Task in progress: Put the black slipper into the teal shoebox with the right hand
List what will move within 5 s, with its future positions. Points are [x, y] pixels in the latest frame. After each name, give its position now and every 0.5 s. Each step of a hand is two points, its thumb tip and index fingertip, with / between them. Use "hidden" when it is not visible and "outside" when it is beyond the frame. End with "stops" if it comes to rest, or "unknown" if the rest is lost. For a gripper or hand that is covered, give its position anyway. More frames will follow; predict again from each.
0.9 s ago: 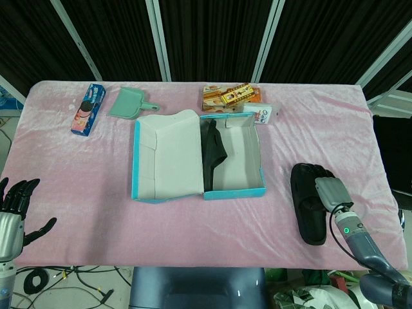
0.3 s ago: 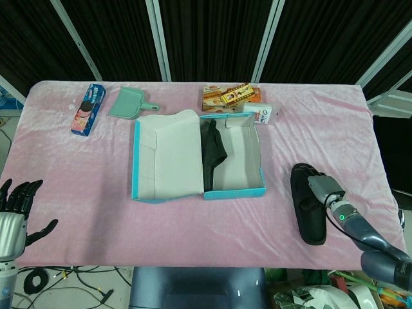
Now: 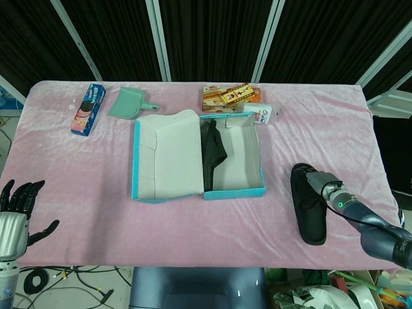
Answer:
black slipper: [310, 203] [308, 207] [301, 189] [281, 167] [250, 141] [237, 140] [229, 148] [229, 153] [234, 160] [236, 165] [242, 166]
teal shoebox: [199, 156] [199, 156] [199, 156] [199, 156] [199, 156] [199, 157] [201, 158] [202, 159] [203, 161] [205, 163] [206, 164]
black slipper: [212, 154] [212, 154] [212, 154] [212, 154] [212, 154] [213, 155] [213, 158] [214, 160] [217, 162] [219, 164] [220, 164]
left robot hand: [59, 221]/[44, 182] [59, 222]/[44, 183] [61, 223]/[48, 183] [63, 224]/[49, 184] [60, 226]/[46, 186] [56, 229]/[41, 189] stops
right robot hand: [304, 205]/[299, 170] [305, 200]/[305, 170] [304, 187]/[308, 153] [296, 169]/[295, 133] [266, 144]/[265, 107] [251, 144]/[249, 108] [243, 149]/[238, 114] [242, 154]/[236, 120] [247, 160]/[242, 126] [248, 165]/[240, 131] [252, 168]/[241, 127]

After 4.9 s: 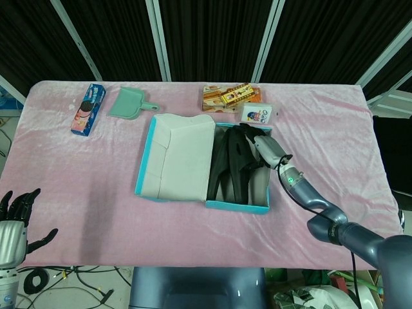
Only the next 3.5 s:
black slipper: [241, 165] [245, 166] [244, 166] [243, 166] [243, 166] [248, 167] stops
left robot hand: [57, 229]/[40, 189] [59, 229]/[41, 188] [61, 229]/[45, 188] [63, 229]/[48, 187] [64, 228]/[49, 187] [66, 227]/[51, 186] [66, 227]/[51, 187] [60, 228]/[45, 186]
right robot hand: [252, 166]/[240, 126] [252, 174]/[247, 129] [254, 174]/[244, 144] [248, 176]/[240, 149] [248, 174]/[241, 149] [254, 176]/[245, 151] [255, 185]/[248, 153] [290, 183]/[285, 145]

